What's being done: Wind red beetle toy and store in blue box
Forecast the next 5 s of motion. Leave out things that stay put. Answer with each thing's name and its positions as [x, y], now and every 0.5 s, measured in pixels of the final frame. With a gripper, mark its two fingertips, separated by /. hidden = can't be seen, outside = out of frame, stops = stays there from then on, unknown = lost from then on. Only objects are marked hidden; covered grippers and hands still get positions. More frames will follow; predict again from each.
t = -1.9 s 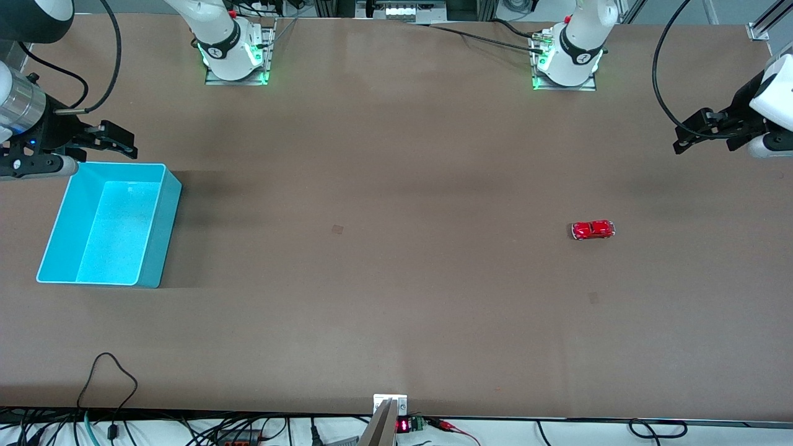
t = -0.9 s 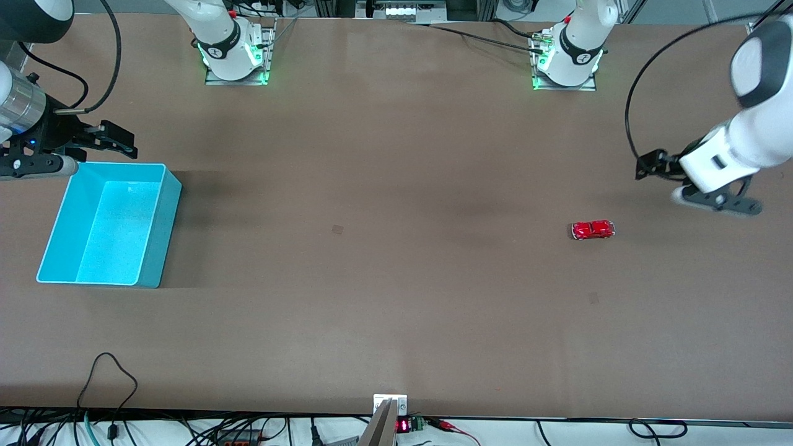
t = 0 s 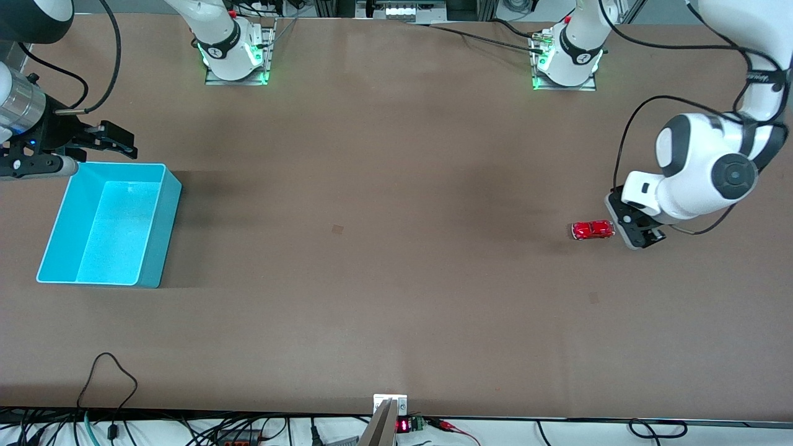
red beetle toy car: [592, 229] [592, 229] [592, 229] [592, 229] [592, 229] [592, 229] [592, 229] [599, 229] [613, 228] [628, 227] [508, 226]
robot's left gripper: [612, 204]/[629, 236] [608, 209]/[617, 241] [599, 209]/[606, 240] [594, 213]/[600, 241] [593, 219]/[597, 236] [594, 221]/[596, 235] [594, 221]/[596, 235] [600, 221]/[603, 236] [645, 221]/[647, 235] [640, 213]/[640, 240] [639, 191]/[630, 226]

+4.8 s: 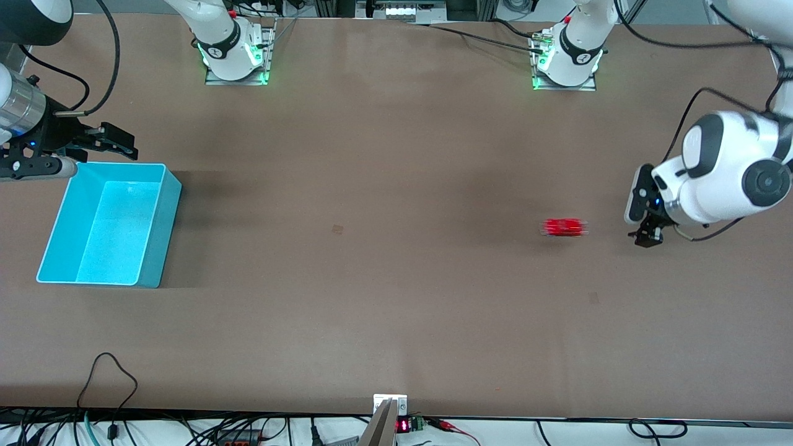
red beetle toy car: [564, 227] [394, 225] [218, 222] [211, 222] [203, 222] stops
robot's left gripper: [639, 200]/[632, 234] [632, 192]/[630, 230] [602, 204]/[629, 237] [640, 222]/[685, 230] [673, 197]/[721, 196] [679, 184]/[728, 181] [680, 172]/[729, 169] [674, 164]/[722, 162] [676, 162]/[725, 160] [674, 153]/[723, 150] [673, 152]/[721, 150]
robot's right gripper: [88, 158]/[134, 156] [88, 158]/[134, 156] [89, 158]/[135, 156] [93, 159]/[138, 156] [115, 171]/[156, 167] [146, 195]/[184, 189] [185, 212]/[211, 189] [191, 237]/[201, 206] [202, 239]/[210, 209] [199, 238]/[207, 208] [202, 231]/[206, 217]

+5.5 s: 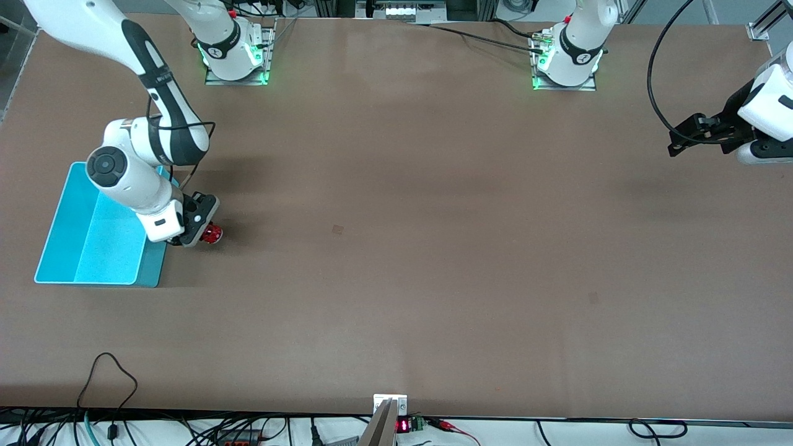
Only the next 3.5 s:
red beetle toy car: [203, 229] [141, 231] [118, 218] [114, 211] [128, 214] stops
robot's right gripper: [198, 238]/[206, 224] [140, 240]/[156, 228] [87, 215]/[106, 213] [111, 214]/[127, 215] [107, 215]/[131, 216] [77, 213]/[115, 212] [51, 163]/[99, 154] [50, 160]/[99, 151]

